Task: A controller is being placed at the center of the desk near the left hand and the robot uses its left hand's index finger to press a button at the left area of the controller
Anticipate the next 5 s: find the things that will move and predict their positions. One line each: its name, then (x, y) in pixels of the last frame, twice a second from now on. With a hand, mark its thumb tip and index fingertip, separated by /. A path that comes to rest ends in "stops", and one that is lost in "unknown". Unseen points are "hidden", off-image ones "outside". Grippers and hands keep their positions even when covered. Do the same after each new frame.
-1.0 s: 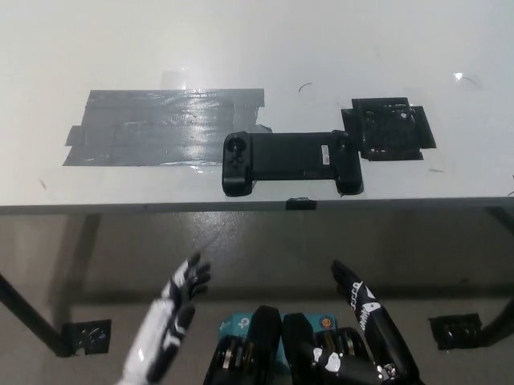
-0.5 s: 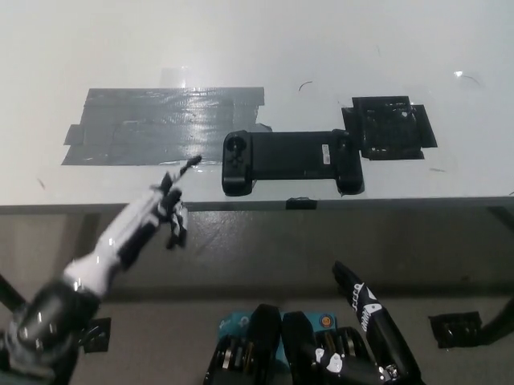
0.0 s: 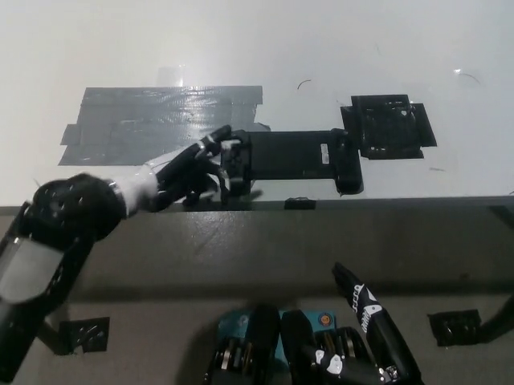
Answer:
left robot hand: (228, 128)/(245, 144) (241, 132)/(257, 169) (219, 119)/(237, 160) (217, 123)/(234, 164) (220, 125)/(234, 163) (214, 110)/(230, 148) (214, 110)/(230, 148) (224, 121)/(238, 155) (224, 120)/(238, 155) (231, 129)/(236, 155) (238, 143)/(230, 157)
right robot hand: (304, 349)/(337, 264) (306, 343)/(338, 259) (308, 339)/(337, 256) (307, 335)/(335, 252) (306, 332)/(333, 250) (307, 329)/(333, 248) (308, 321)/(332, 243) (310, 322)/(334, 249) (310, 319)/(333, 249) (311, 314)/(333, 245) (310, 309)/(332, 240)

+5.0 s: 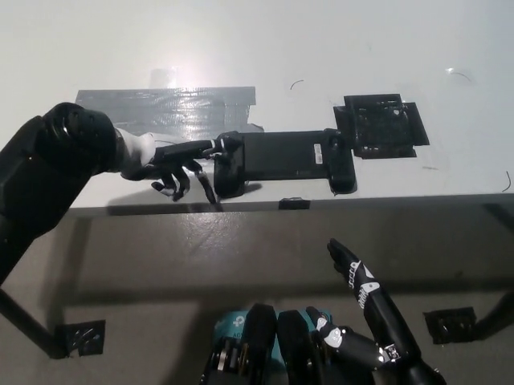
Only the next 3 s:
left robot hand: (238, 143)/(230, 157) (246, 164)/(248, 183) (239, 188)/(282, 203) (220, 295)/(261, 285) (213, 298)/(236, 279) (201, 301)/(213, 269) (207, 313)/(208, 262)
right robot hand: (310, 309)/(332, 240) (312, 306)/(332, 242) (313, 307)/(331, 245) (301, 342)/(330, 251) (299, 349)/(330, 256) (298, 350)/(330, 257) (299, 351)/(334, 258)

